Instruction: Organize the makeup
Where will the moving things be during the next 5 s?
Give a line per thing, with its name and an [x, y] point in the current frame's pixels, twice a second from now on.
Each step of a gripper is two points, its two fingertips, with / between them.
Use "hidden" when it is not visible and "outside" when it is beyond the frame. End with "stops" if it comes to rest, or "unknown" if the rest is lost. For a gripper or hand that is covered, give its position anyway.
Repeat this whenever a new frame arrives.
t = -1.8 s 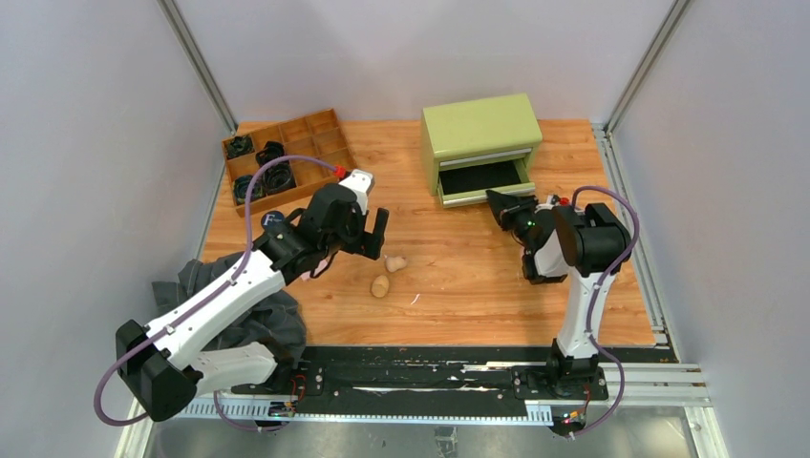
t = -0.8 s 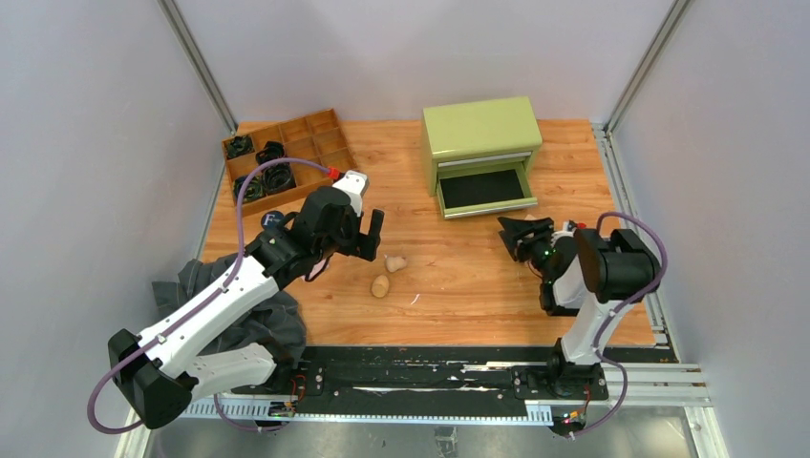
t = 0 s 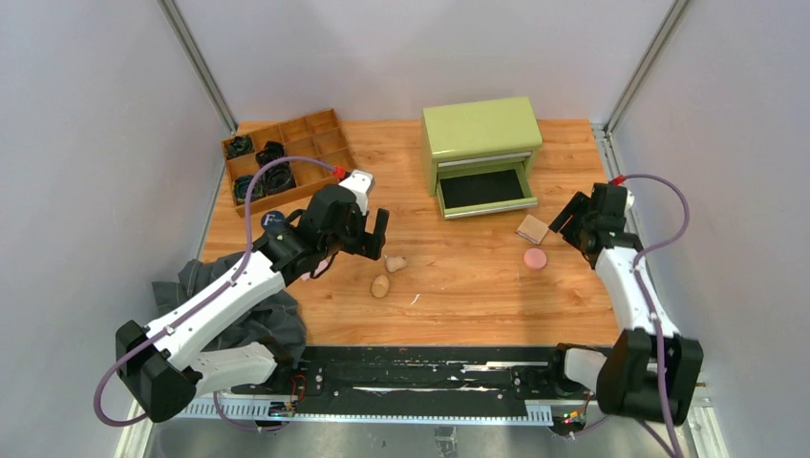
tan square compact: [533, 229] [533, 229] [533, 230] [533, 232] [535, 233] [539, 232] [540, 242] hidden [475, 197] [471, 196] [462, 197]
robot's left gripper: [347, 226]/[384, 239] [348, 225]/[385, 238] [346, 226]/[383, 239] [346, 227]/[383, 240] [348, 229]/[385, 242] [344, 231]/[381, 244] [340, 232]/[377, 244] [340, 233]/[377, 244] [336, 231]/[373, 241] [326, 235]/[365, 244] [321, 236]/[360, 244]
robot's right gripper: [555, 224]/[576, 239] [530, 232]/[552, 247] [519, 227]/[544, 241] [523, 227]/[549, 238] [526, 233]/[551, 243] [526, 230]/[554, 237] [529, 236]/[551, 241] [529, 220]/[553, 226] [479, 189]/[502, 190] [462, 192]/[484, 192] [450, 194]/[477, 194]

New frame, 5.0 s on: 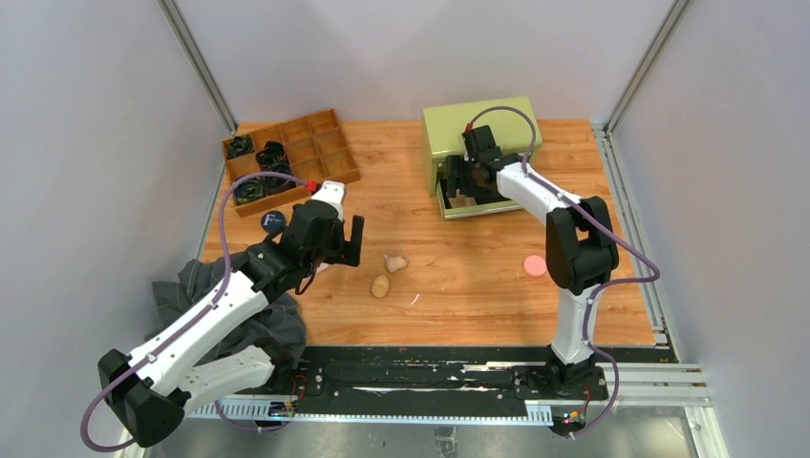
dark blue round compact: [273, 221] hidden hidden [273, 221] hidden hidden hidden hidden hidden hidden [454, 197]
robot's left gripper: [319, 236]/[358, 244] [293, 232]/[332, 230] [263, 237]/[294, 220] [260, 228]/[288, 211] [261, 234]/[281, 220] [349, 196]/[375, 194] [440, 196]/[464, 205] [446, 190]/[469, 200] [440, 185]/[471, 197] [443, 190]/[475, 206] [379, 213]/[414, 221]
robot's right gripper: [451, 195]/[478, 194] [468, 199]/[497, 198] [482, 223]/[512, 224] [482, 229]/[512, 229] [480, 235]/[509, 235] [495, 225]/[524, 229] [524, 226]/[554, 235] [530, 239]/[562, 248] [530, 242]/[561, 251] [528, 246]/[560, 256] [526, 265]/[558, 275]

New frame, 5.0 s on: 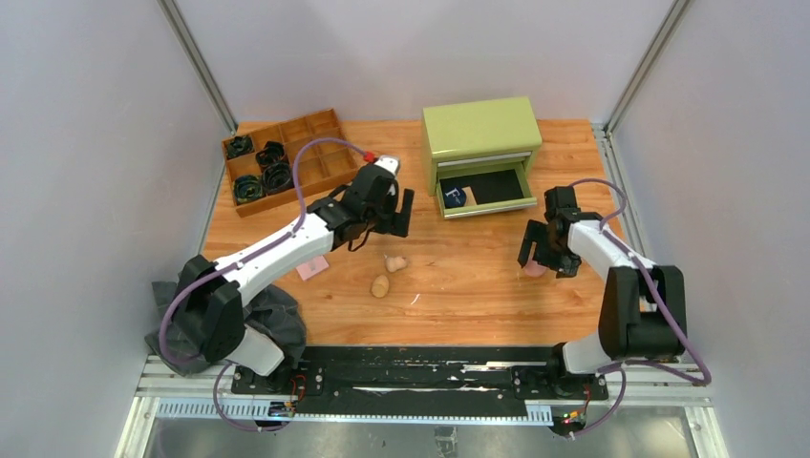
round pink puff: [535, 266] [533, 254] [529, 207] [520, 192] [513, 195] stops
pink rectangular palette: [311, 266] [311, 266] [311, 266] [311, 266] [311, 266] [311, 266] [311, 266] [311, 266] hidden [466, 280] [467, 278]
robot's left gripper: [372, 216]/[408, 223] [364, 220]/[399, 225] [360, 219]/[396, 224] [346, 218]/[383, 221] [349, 221]/[385, 224] [306, 260]/[342, 252] [294, 278]/[325, 260] [299, 274]/[324, 260] [383, 249]/[413, 250] [449, 265]/[481, 280] [381, 213]/[417, 218]
robot's right gripper: [525, 266]/[557, 275] [523, 257]/[542, 263] [524, 195]/[543, 203] [510, 183]/[528, 191] [511, 178]/[535, 188] [520, 205]/[546, 215] [518, 207]/[544, 216] [518, 207]/[544, 216] [532, 211]/[559, 222] [563, 222]/[593, 236] [499, 248]/[526, 249]

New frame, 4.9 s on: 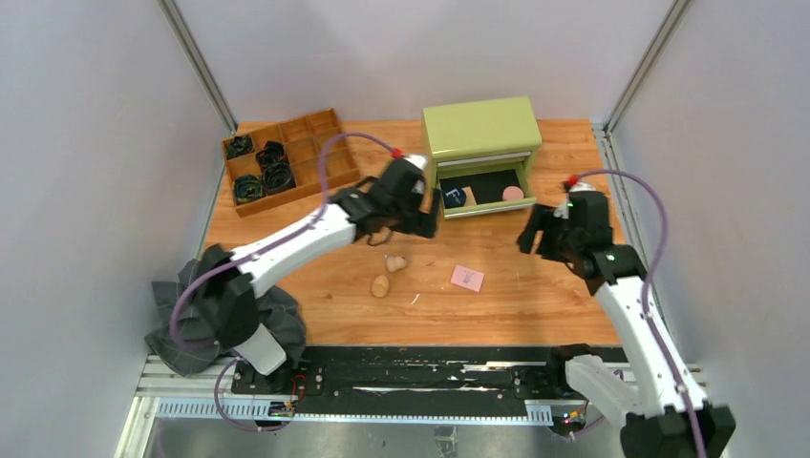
pink rectangular palette: [467, 278] [467, 278] [469, 279] [474, 278] [485, 267] [499, 225] [503, 196] [497, 191] stops
robot's left gripper: [401, 221]/[437, 229] [324, 229]/[361, 228] [326, 230]/[362, 230] [326, 230]/[363, 230] [327, 230]/[363, 230] [327, 231]/[363, 231] [322, 232]/[359, 233] [317, 231]/[354, 233] [316, 239]/[353, 240] [301, 251]/[334, 244] [294, 245]/[307, 238]
robot's right gripper: [518, 240]/[546, 246] [460, 270]/[484, 259] [458, 286]/[480, 271] [466, 285]/[485, 275] [476, 272]/[494, 267] [504, 217]/[520, 228] [497, 188]/[507, 203] [499, 168]/[513, 193] [507, 208]/[530, 222] [510, 228]/[535, 239] [507, 231]/[531, 242]

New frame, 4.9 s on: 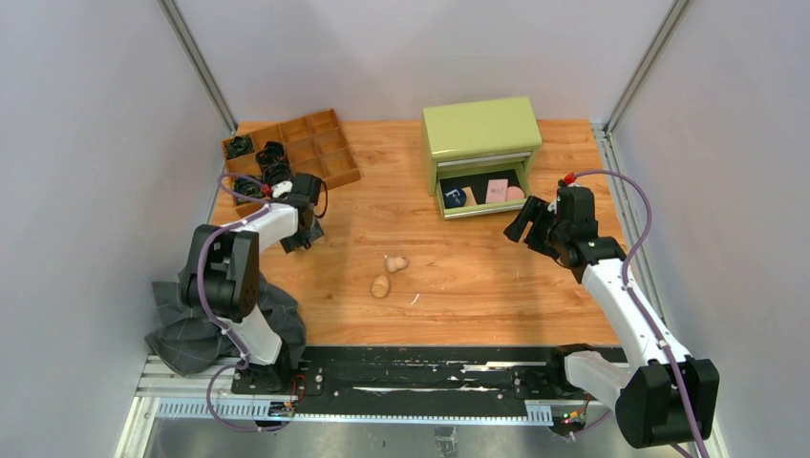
beige gourd-shaped makeup sponge: [396, 263] [396, 263] [396, 263] [396, 263] [396, 263] [396, 263] [396, 263] [396, 263] [425, 237] [481, 195] [465, 197]
robot's left gripper: [291, 248]/[309, 238] [357, 220]/[363, 219] [463, 194]/[471, 198] [466, 182]/[492, 198] [442, 192]/[472, 209] [350, 241]/[385, 249] [303, 256]/[338, 249] [302, 257]/[337, 250] [302, 258]/[337, 251] [312, 258]/[347, 253] [336, 263]/[372, 269]
robot's right gripper: [507, 231]/[531, 241] [509, 231]/[533, 243] [533, 233]/[557, 246] [549, 258]/[575, 271] [542, 259]/[567, 271] [454, 263]/[479, 259] [399, 259]/[420, 253] [397, 264]/[400, 263] [424, 240]/[425, 240] [491, 196]/[492, 196] [484, 186]/[504, 191]

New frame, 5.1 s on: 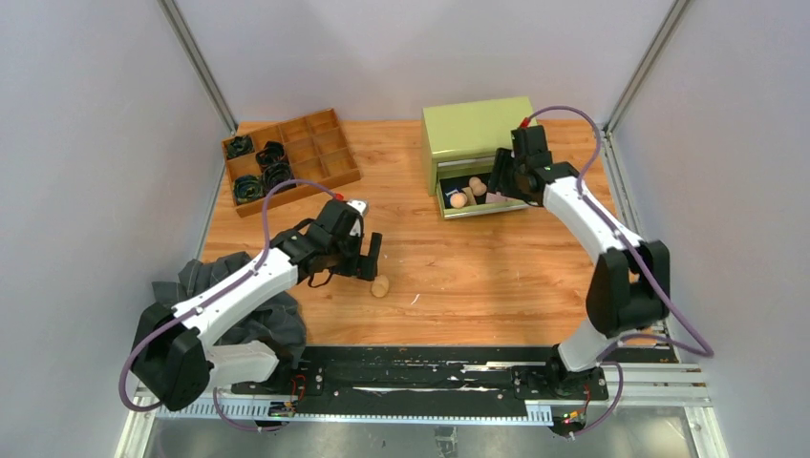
beige gourd-shaped makeup sponge: [459, 199] [454, 199] [453, 199] [461, 196] [479, 197] stops
tan egg-shaped makeup sponge: [380, 286] [380, 286] [380, 286] [380, 286] [380, 286] [380, 286] [380, 286] hidden [497, 181] hidden hidden
robot's left gripper: [341, 264]/[376, 272] [349, 264]/[383, 274] [346, 263]/[381, 272] [345, 264]/[379, 273] [349, 262]/[383, 272] [357, 265]/[390, 275] [373, 282]/[388, 287] [418, 247]/[422, 248] [489, 186]/[494, 187] [482, 176]/[506, 185] [489, 173]/[513, 188]
robot's right gripper: [490, 188]/[510, 193] [486, 201]/[503, 204] [448, 199]/[461, 200] [463, 193]/[464, 193] [480, 189]/[500, 193] [505, 202]/[526, 207] [515, 215]/[536, 219] [528, 214]/[550, 220] [546, 210]/[567, 217] [546, 221]/[567, 229] [533, 229]/[551, 239]

